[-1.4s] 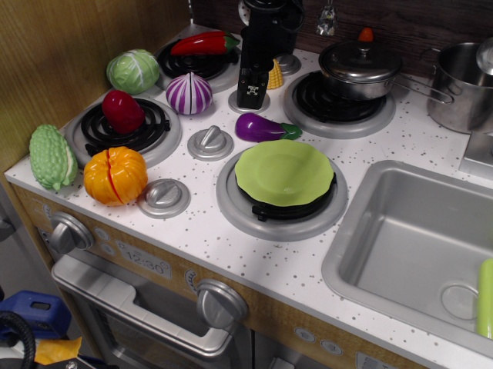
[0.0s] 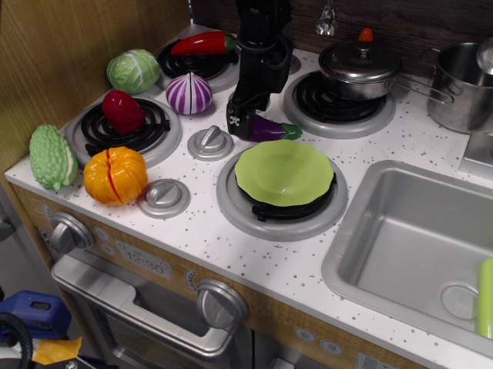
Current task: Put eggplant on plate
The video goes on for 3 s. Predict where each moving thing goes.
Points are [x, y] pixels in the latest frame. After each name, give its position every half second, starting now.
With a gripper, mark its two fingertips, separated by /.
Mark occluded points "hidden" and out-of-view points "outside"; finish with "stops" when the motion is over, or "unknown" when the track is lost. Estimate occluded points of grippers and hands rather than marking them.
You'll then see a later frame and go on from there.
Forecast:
purple toy eggplant: [265, 128] [266, 128] [267, 128] [265, 128] [267, 99] [272, 112] [279, 131]
black robot gripper: [239, 137]/[260, 110] [241, 139]/[259, 114] [243, 141]/[258, 118] [239, 139]/[255, 116] [240, 111]/[256, 90] [246, 127]/[259, 104] [253, 147]/[263, 123]

